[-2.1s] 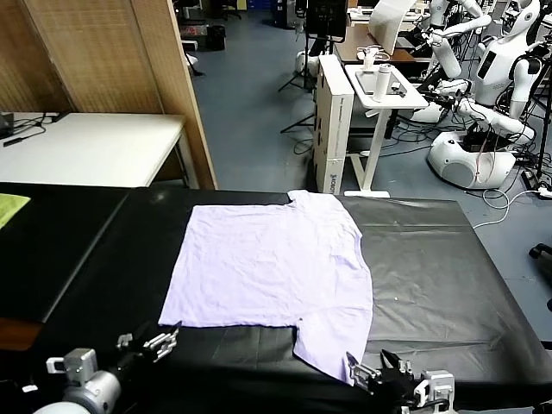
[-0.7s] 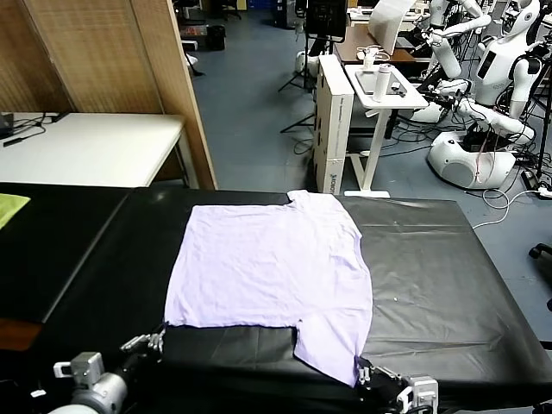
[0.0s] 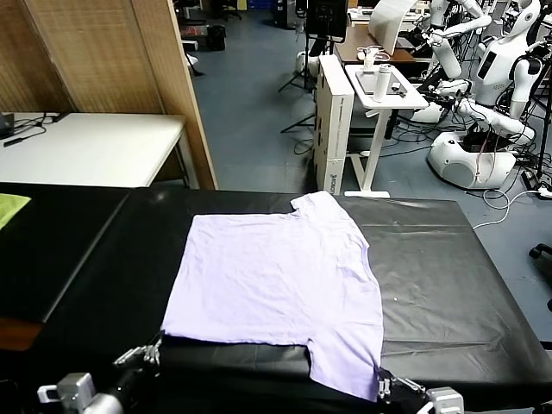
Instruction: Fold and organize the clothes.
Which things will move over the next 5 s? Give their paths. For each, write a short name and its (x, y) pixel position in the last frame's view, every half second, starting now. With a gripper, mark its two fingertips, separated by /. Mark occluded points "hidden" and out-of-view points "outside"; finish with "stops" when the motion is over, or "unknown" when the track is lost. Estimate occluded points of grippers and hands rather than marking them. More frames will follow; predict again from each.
lavender T-shirt: (285, 287) (283, 272) (281, 259) (279, 254) (279, 253) (279, 253) (279, 253) (279, 253) (279, 253) (279, 254) (282, 273)
robot's left gripper: (165, 331)/(169, 330) (171, 297)/(174, 296) (178, 273)/(181, 272) (176, 265)/(178, 265) (178, 264)/(180, 263) (179, 262)/(181, 262) (168, 261)/(197, 257) (163, 275)/(194, 272) (163, 285)/(194, 282) (179, 290)/(183, 290) (173, 303)/(176, 303)
robot's right gripper: (374, 351)/(371, 351) (370, 286)/(367, 286) (362, 261)/(359, 261) (360, 255)/(357, 255) (357, 257)/(355, 257) (362, 255)/(351, 255) (385, 254)/(353, 258) (392, 278)/(358, 285) (378, 286)/(354, 291) (375, 297)/(372, 298) (386, 321)/(383, 322)

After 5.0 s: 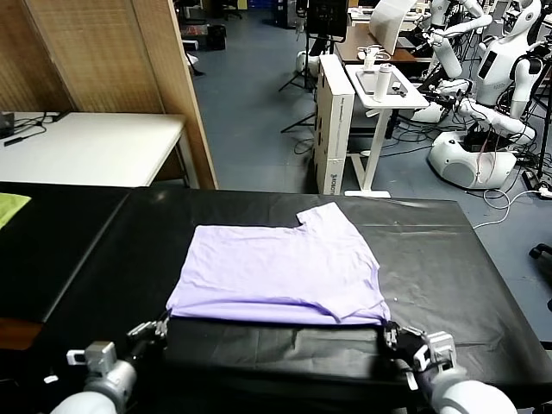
lavender T-shirt: (282, 272) (279, 294) stops
robot's left gripper: (174, 302)/(177, 302) (166, 332)/(170, 332) (143, 332)/(178, 334) (143, 279)/(176, 278) (154, 255)/(183, 251) (169, 245)/(196, 241) (175, 245)/(201, 241) (176, 245)/(202, 241) (185, 244)/(200, 242) (191, 243)/(195, 243) (192, 245)/(195, 244)
robot's right gripper: (385, 320)/(382, 320) (387, 341)/(383, 342) (393, 292)/(356, 300) (380, 238)/(349, 243) (368, 223)/(340, 226) (366, 220)/(339, 224) (361, 221)/(335, 226) (358, 223)/(332, 228) (353, 224)/(331, 228) (349, 225)/(334, 228) (346, 224)/(343, 225)

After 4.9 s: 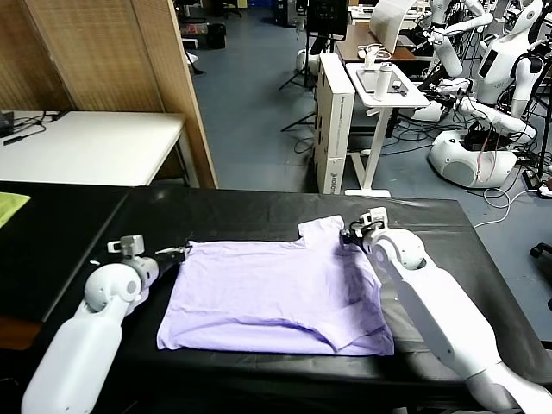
lavender T-shirt: (279, 295) (279, 294) (277, 295) (276, 304) (275, 309) (275, 313) stops
robot's left gripper: (192, 245)/(196, 245) (188, 242)/(191, 241) (180, 246)/(184, 246) (178, 260)/(182, 260) (176, 273)/(180, 272) (172, 286)/(175, 286) (172, 295)/(176, 295) (169, 300)/(173, 300) (155, 306)/(172, 304) (148, 282)/(179, 278) (159, 278)/(188, 273)
robot's right gripper: (345, 225)/(342, 226) (350, 222)/(347, 222) (359, 227)/(356, 227) (365, 252)/(362, 253) (367, 272)/(364, 272) (365, 291)/(363, 292) (364, 296)/(361, 297) (363, 298)/(361, 299) (376, 288)/(362, 292) (386, 261)/(356, 266) (383, 264)/(354, 267)

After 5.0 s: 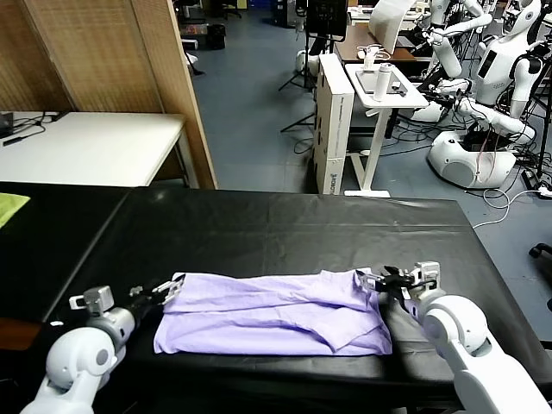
robot's left gripper: (159, 278)/(188, 273) (164, 281)/(192, 276) (176, 279)/(180, 278) (180, 273)/(184, 272) (173, 277)/(201, 272) (186, 273)/(189, 273) (186, 278)/(189, 277) (180, 282)/(184, 282) (160, 290)/(189, 284) (165, 301)/(191, 294) (174, 304)/(199, 297)
robot's right gripper: (383, 264)/(354, 267) (380, 266)/(353, 269) (371, 270)/(367, 271) (368, 270)/(365, 271) (367, 269)/(365, 269) (374, 272)/(371, 272) (374, 270)/(371, 270) (384, 267)/(373, 267) (405, 261)/(373, 263) stops

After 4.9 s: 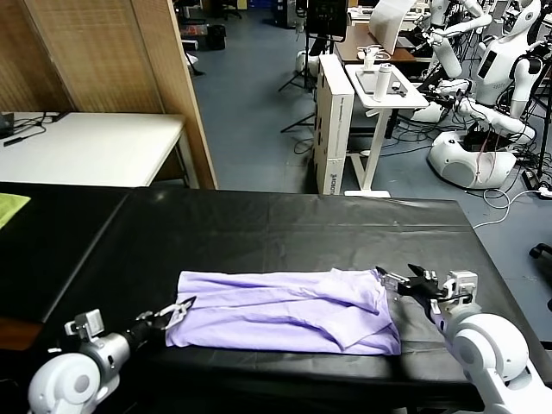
lavender T-shirt: (283, 312) (283, 312) (282, 312) (272, 311) (229, 307) (226, 305) (246, 305) (256, 305) (260, 305) stops
robot's left gripper: (173, 304)/(198, 297) (177, 305)/(202, 298) (178, 306)/(202, 298) (188, 298)/(192, 297) (149, 295)/(152, 294) (136, 285)/(139, 285) (204, 278)/(207, 277) (255, 288)/(258, 287) (278, 288)/(281, 287) (289, 289)/(292, 289) (295, 292)/(298, 292)
robot's right gripper: (409, 261)/(376, 263) (404, 261)/(372, 263) (403, 262)/(370, 263) (403, 262)/(371, 263) (402, 263)/(370, 264) (403, 267)/(371, 267) (408, 274)/(374, 274) (408, 278)/(375, 278) stops

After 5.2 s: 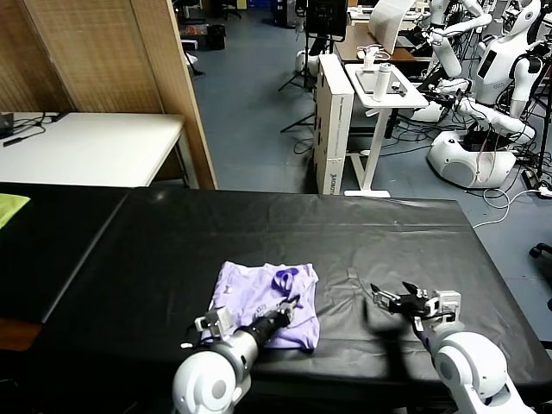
robot's left gripper: (297, 294)/(300, 294) (290, 289)/(317, 285) (232, 274)/(262, 270) (225, 277)/(256, 273) (224, 279)/(255, 275) (228, 282)/(259, 278) (228, 284)/(259, 280) (221, 285)/(252, 280) (215, 286)/(246, 281) (211, 283)/(242, 279) (205, 288)/(235, 283)
robot's right gripper: (403, 279)/(370, 280) (384, 276)/(352, 282) (324, 290)/(295, 311) (296, 300)/(274, 337) (295, 308)/(279, 339) (322, 308)/(305, 337) (323, 314)/(297, 348) (332, 276)/(302, 291) (321, 273)/(305, 279) (321, 273)/(312, 276) (343, 260)/(313, 268)

